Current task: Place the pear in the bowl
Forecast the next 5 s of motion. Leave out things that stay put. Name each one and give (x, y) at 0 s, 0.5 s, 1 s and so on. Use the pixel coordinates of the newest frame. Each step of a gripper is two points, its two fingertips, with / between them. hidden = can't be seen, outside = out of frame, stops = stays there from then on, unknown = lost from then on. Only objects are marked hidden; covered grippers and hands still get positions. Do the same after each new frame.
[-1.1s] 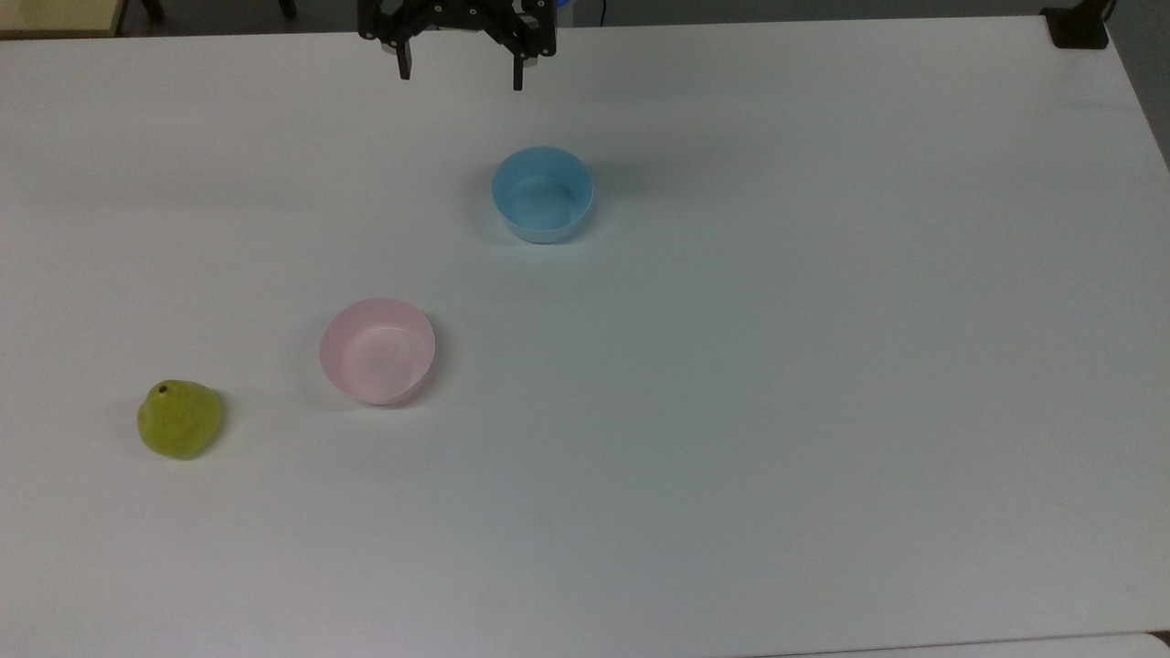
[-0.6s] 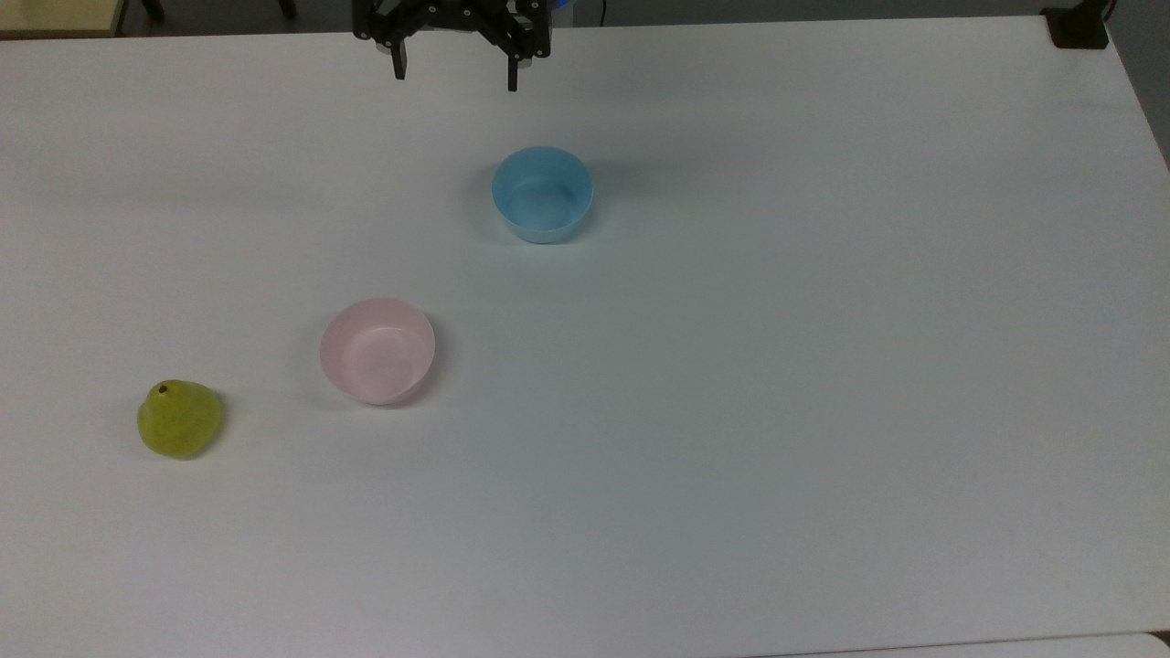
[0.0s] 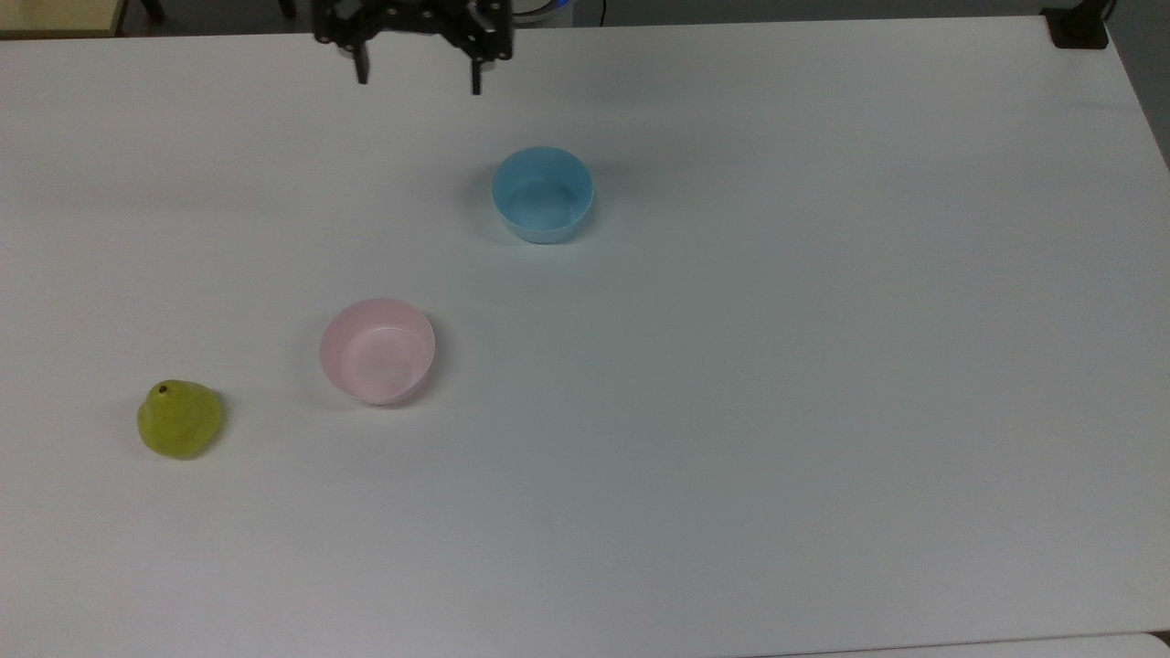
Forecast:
green pear: (181, 420) (181, 420) (181, 420) (181, 420) (181, 420) (181, 420) (177, 422) (155, 419) (152, 366) (219, 329) (321, 333)
gripper: (369, 77)/(472, 87) (249, 126)/(351, 142) (152, 214)/(250, 236) (141, 313)/(235, 333) (134, 363)/(223, 386) (129, 386)/(214, 409) (141, 404)/(201, 420) (129, 403)/(181, 418) (107, 352)/(160, 366) (179, 307)/(232, 317) (301, 321)/(353, 327)

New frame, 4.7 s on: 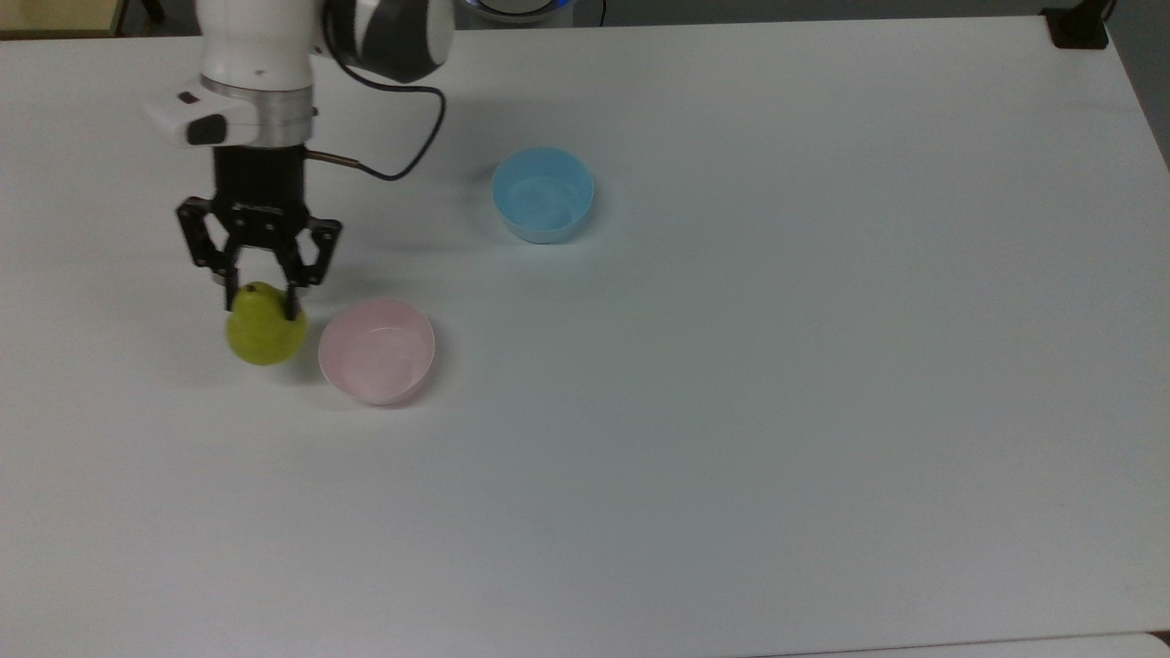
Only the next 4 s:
green pear: (267, 324) (358, 340) (368, 342) (377, 345) stops
gripper: (235, 308)/(287, 317) (327, 326)/(378, 331) (338, 326)/(388, 331) (347, 331)/(396, 336) (328, 322)/(413, 331) (347, 307)/(436, 317) (377, 236)/(471, 248) (396, 133)/(495, 144) (397, 74)/(499, 85)

